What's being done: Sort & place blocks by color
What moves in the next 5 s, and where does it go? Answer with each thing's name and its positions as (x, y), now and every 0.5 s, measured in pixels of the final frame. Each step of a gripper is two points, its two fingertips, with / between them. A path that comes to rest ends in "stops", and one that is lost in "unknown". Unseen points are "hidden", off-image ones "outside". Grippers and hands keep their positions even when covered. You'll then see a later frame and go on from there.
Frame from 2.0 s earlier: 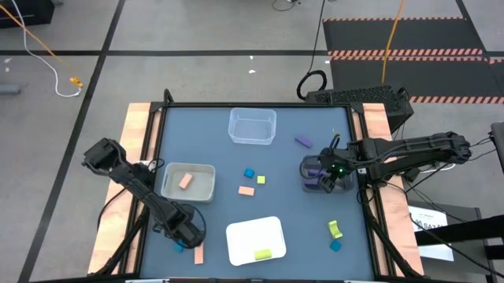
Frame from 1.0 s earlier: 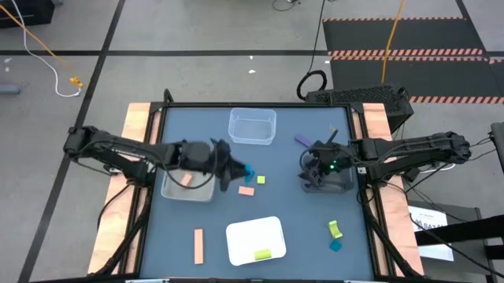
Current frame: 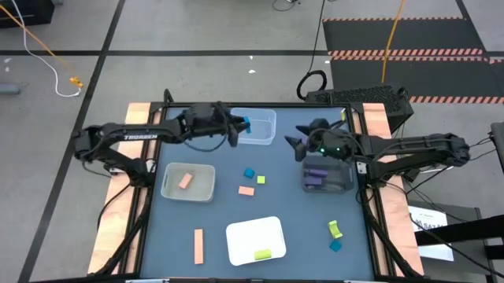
purple rectangular block: (303, 141) (303, 141) (303, 141) (303, 141) (303, 141) (301, 131) (280, 111) (275, 135) (292, 152) (309, 169) (316, 176)
robot's left gripper: (247, 120)/(249, 124) (245, 123)/(249, 126) (244, 115)/(251, 121) (241, 103)/(247, 108) (238, 98)/(243, 103) (240, 105)/(245, 110) (241, 110)/(246, 115) (247, 130)/(251, 134) (244, 155)/(246, 164) (246, 163)/(246, 174) (249, 167)/(247, 178)
robot's right gripper: (286, 136)/(296, 127) (289, 127)/(301, 120) (295, 129)/(307, 124) (297, 139)/(307, 131) (300, 144)/(306, 137) (302, 135)/(305, 133) (276, 108)/(278, 105) (277, 147)/(277, 144) (316, 185)/(318, 183) (328, 186)/(333, 181) (321, 188)/(330, 180)

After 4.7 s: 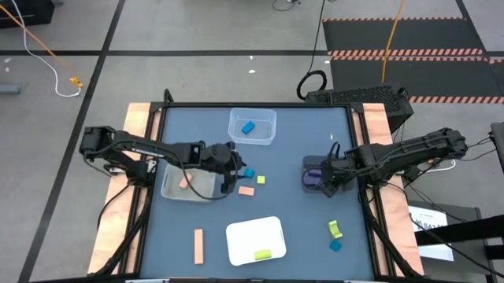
blue cube: (249, 173) (249, 173) (249, 173) (253, 164) (256, 143) (249, 127) (248, 126) (252, 126) (259, 125) stops
purple rectangular block: (316, 175) (315, 176) (315, 176) (315, 176) (319, 179) (328, 183) stops
robot's left gripper: (247, 166)/(246, 177) (252, 167)/(251, 177) (252, 169)/(250, 179) (253, 167)/(254, 173) (254, 132)/(255, 140) (248, 123)/(251, 130) (245, 123)/(250, 128) (245, 129)/(250, 133) (259, 133)/(265, 143) (258, 173)/(257, 186) (260, 175)/(260, 187)
robot's right gripper: (326, 188)/(334, 180) (317, 188)/(326, 181) (316, 188)/(325, 181) (317, 189)/(325, 180) (302, 175)/(311, 167) (287, 169)/(292, 158) (276, 171)/(281, 159) (274, 175)/(279, 163) (274, 180)/(279, 169) (280, 183)/(284, 171) (280, 183)/(284, 171)

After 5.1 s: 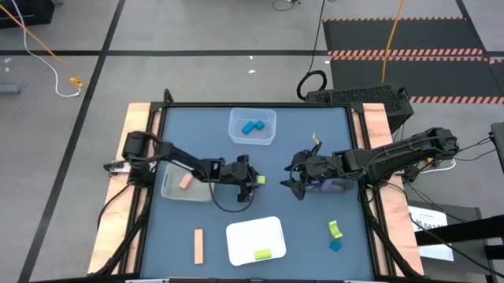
lime green cube: (261, 179) (259, 165) (258, 151) (256, 137) (250, 183) (244, 229) (246, 240) (249, 244) (251, 244) (256, 245) (258, 245)
robot's left gripper: (259, 175)/(260, 187) (260, 173)/(261, 183) (265, 167)/(266, 173) (255, 134)/(257, 142) (257, 176)/(257, 182) (244, 230)/(240, 236) (245, 242)/(245, 248) (248, 242)/(249, 247) (251, 243)/(250, 249) (252, 235)/(249, 248) (256, 223)/(254, 241)
robot's right gripper: (280, 183)/(284, 171) (280, 183)/(284, 171) (281, 183)/(285, 171) (282, 180)/(288, 169) (280, 180)/(286, 169) (274, 195)/(275, 184) (297, 235)/(299, 226) (317, 231)/(327, 227) (326, 226)/(337, 221) (326, 228)/(336, 221) (333, 229)/(345, 225)

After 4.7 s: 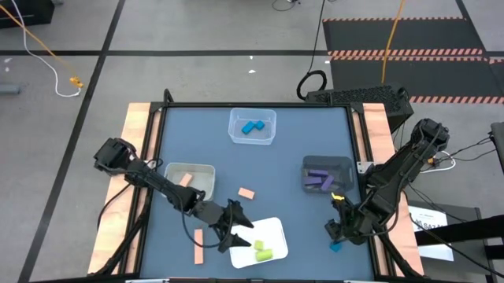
lime green arch block: hidden hidden hidden (314, 217) (292, 196) (275, 182) (269, 180) (268, 182) (266, 194) (250, 225) (246, 235)
robot's left gripper: (254, 229)/(250, 247) (257, 221)/(256, 237) (258, 220)/(257, 234) (259, 217)/(259, 229) (269, 200)/(269, 210) (273, 181)/(272, 194) (280, 179)/(281, 189) (280, 180)/(281, 186) (278, 200)/(278, 206) (255, 242)/(255, 248) (246, 233)/(249, 239)
robot's right gripper: (329, 231)/(340, 224) (330, 229)/(340, 225) (329, 228)/(335, 226) (307, 211)/(310, 209) (284, 178)/(286, 173) (273, 181)/(273, 174) (265, 182)/(265, 176) (269, 188)/(268, 173) (284, 183)/(283, 168) (281, 183)/(282, 171) (280, 185)/(281, 176)

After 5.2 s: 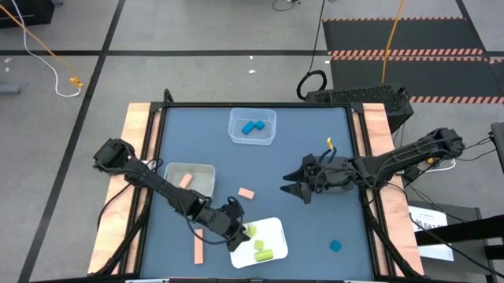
lime green arch block: (248, 234) (249, 240) (250, 245) stops
long orange block: (198, 246) (198, 246) (198, 246) (198, 247) (200, 240) (229, 195) (229, 180) (222, 173) (214, 171) (204, 179) (197, 186)
robot's left gripper: (246, 230)/(250, 240) (224, 253)/(228, 262) (191, 243)/(203, 247) (194, 238)/(205, 241) (197, 241)/(202, 244) (225, 192)/(228, 196) (246, 142)/(249, 149) (243, 150)/(247, 155) (199, 165)/(205, 167) (184, 164)/(193, 168) (188, 161)/(202, 170)
robot's right gripper: (280, 186)/(283, 177) (281, 187)/(283, 178) (281, 187)/(283, 177) (280, 183)/(282, 172) (279, 176)/(282, 166) (278, 169)/(282, 160) stops

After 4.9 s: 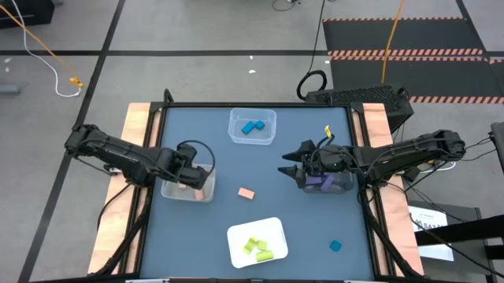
short orange block: (247, 193) (247, 193) (247, 193) (247, 194) (247, 194) (247, 194) (251, 162) (255, 129) hidden hidden hidden
robot's left gripper: (182, 161)/(198, 169) (231, 165)/(232, 179) (247, 177)/(245, 190) (250, 189)/(247, 200) (250, 189)/(246, 200) (247, 190)/(246, 196) (255, 160)/(255, 167) (255, 125)/(256, 133) (214, 157)/(217, 162) (179, 170)/(182, 175) (174, 171)/(183, 179)
robot's right gripper: (278, 168)/(282, 157) (278, 168)/(282, 157) (278, 168)/(282, 157) (278, 168)/(282, 157) (278, 168)/(282, 157) (278, 168)/(282, 157) (278, 168)/(282, 157) (276, 161)/(278, 150) (277, 168)/(278, 159) (305, 212)/(310, 206) (320, 226)/(327, 223)

